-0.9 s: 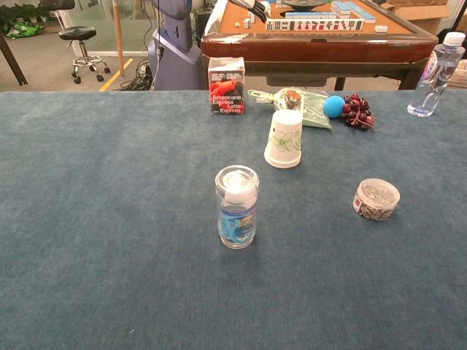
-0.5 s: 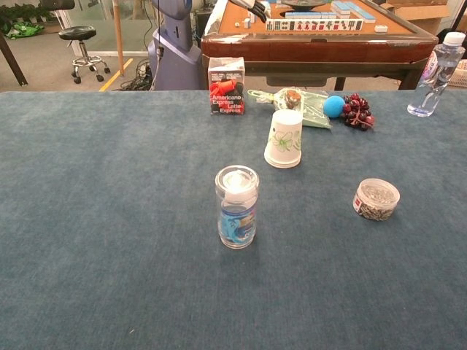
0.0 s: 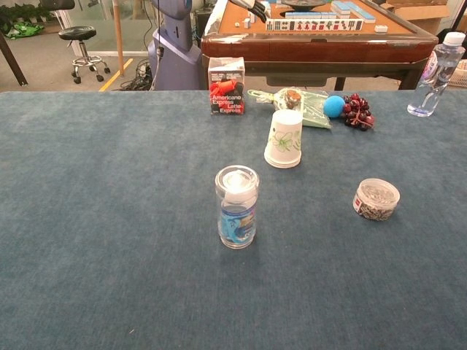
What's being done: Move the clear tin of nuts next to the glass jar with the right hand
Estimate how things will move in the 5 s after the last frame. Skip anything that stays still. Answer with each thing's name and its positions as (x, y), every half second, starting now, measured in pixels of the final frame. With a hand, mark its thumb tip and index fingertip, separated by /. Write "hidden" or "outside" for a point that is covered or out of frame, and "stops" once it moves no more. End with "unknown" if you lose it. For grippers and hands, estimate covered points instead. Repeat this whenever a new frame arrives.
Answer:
clear round tin of nuts: (376, 199) (376, 199) (376, 199) (376, 199) (376, 199) (376, 199) (376, 199) (370, 198) (351, 195) (326, 191) (304, 187)
five-fingered robot hand: outside outside outside outside (463, 192)/(466, 159) (441, 195)/(461, 165) (414, 199)/(445, 171) (395, 200)/(421, 173) (373, 197)/(394, 171) (347, 194)/(365, 168) (324, 190)/(340, 163)

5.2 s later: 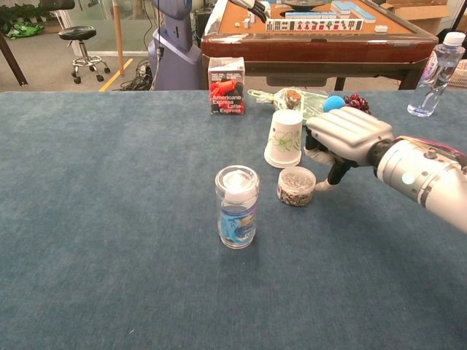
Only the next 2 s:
clear round tin of nuts: (296, 186) (274, 184) (259, 180) stops
five-fingered robot hand: (316, 187)/(331, 160) (293, 189)/(305, 163) (276, 187)/(287, 162) (312, 182)/(326, 155) (458, 188)/(453, 157)

